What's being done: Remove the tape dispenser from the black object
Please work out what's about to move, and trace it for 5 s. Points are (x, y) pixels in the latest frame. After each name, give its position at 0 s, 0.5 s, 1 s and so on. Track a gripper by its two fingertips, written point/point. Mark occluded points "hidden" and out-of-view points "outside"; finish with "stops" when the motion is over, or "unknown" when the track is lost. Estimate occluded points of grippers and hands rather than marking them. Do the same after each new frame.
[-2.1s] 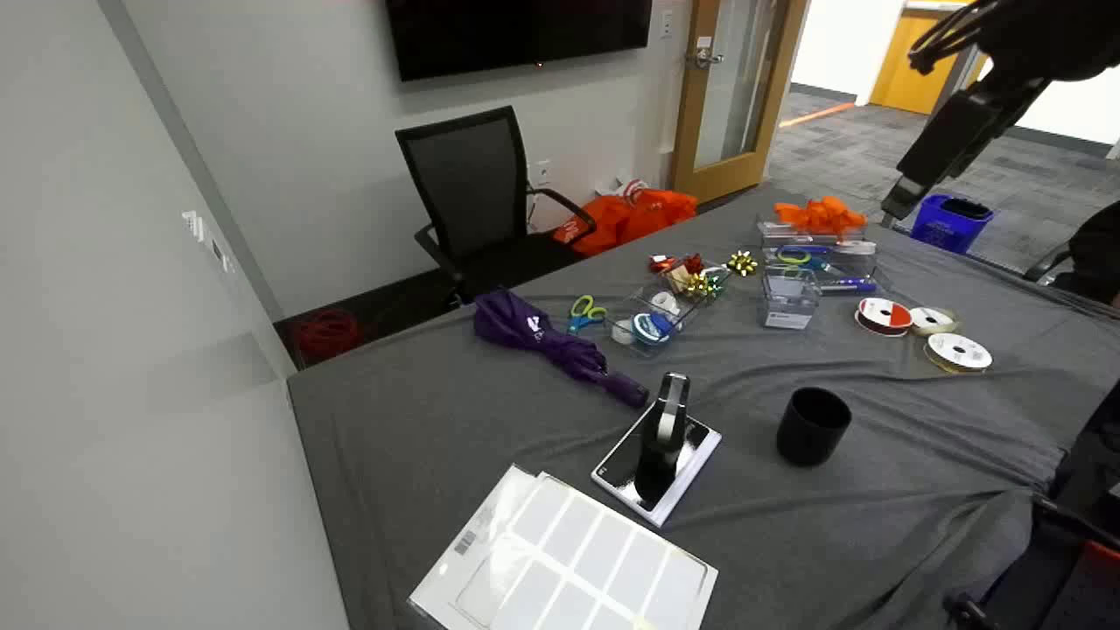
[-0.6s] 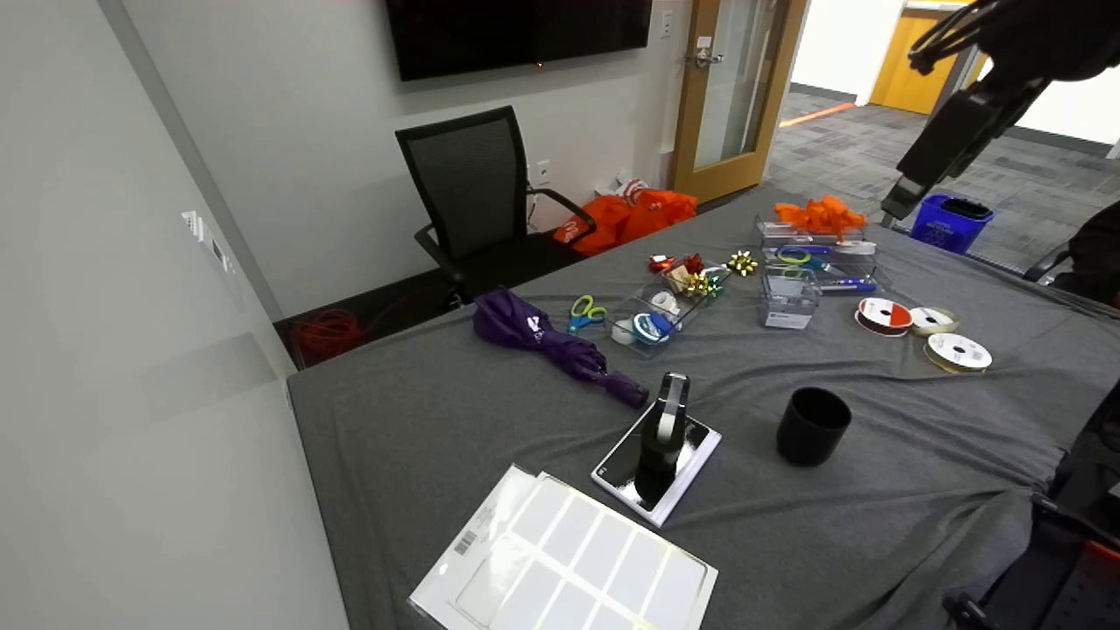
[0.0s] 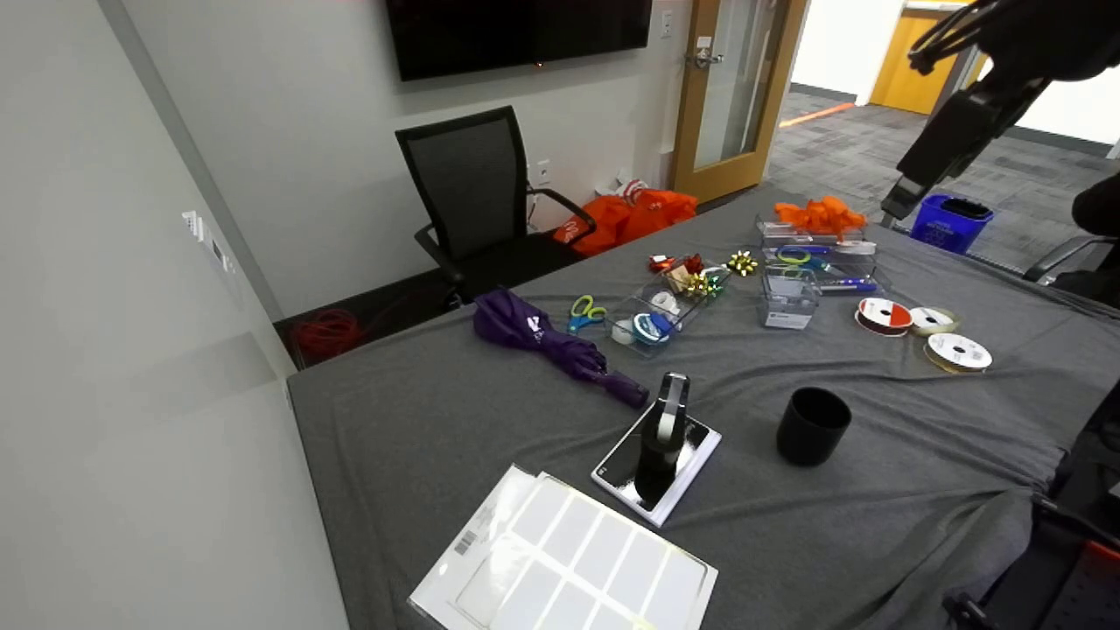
gripper: (942, 164)/(895, 203) (941, 171)/(887, 204) (873, 219)/(802, 226) (795, 266)/(727, 247) (766, 294)/(700, 269) (757, 300)/(692, 276) (709, 354)/(649, 336) (695, 395)/(639, 382) (697, 416)/(640, 407) (702, 423)/(646, 419) (684, 427)/(648, 424)

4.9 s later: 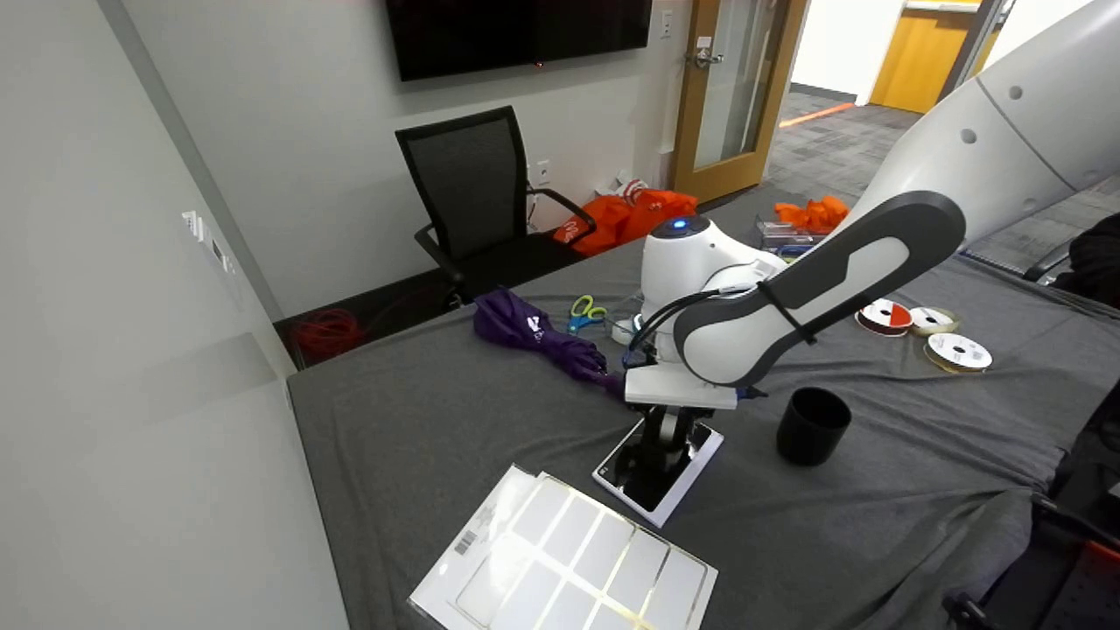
black tape dispenser: (663, 434) (664, 425) (668, 411) (691, 368) (722, 346) (761, 342) (800, 337) (875, 339) (948, 342) (992, 333) (1002, 330)
gripper: (687, 428)/(648, 424) (682, 426)/(648, 422) (679, 416)/(644, 412) (691, 374)/(656, 366) (754, 347)/(717, 339) (760, 349)/(722, 341) (808, 350)/(770, 341) (886, 343)/(845, 336) (961, 347)/(919, 351) (1006, 322)/(972, 337) (1007, 321)/(974, 336)

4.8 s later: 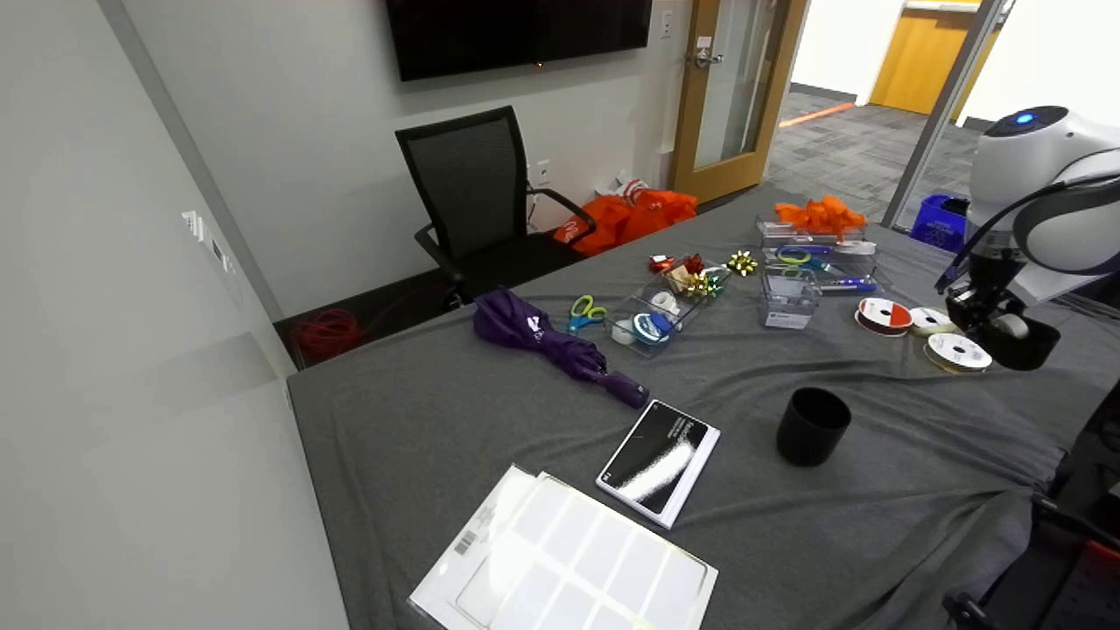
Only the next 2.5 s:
black tape dispenser: (1005, 329) (999, 334) (1001, 361) (1011, 383) (1026, 393) (1027, 396)
gripper: (1007, 321)/(974, 336) (996, 323)/(968, 339) (984, 345)/(967, 364) (996, 376)/(994, 399) (1014, 375)/(1022, 404) (1024, 352)/(1039, 390)

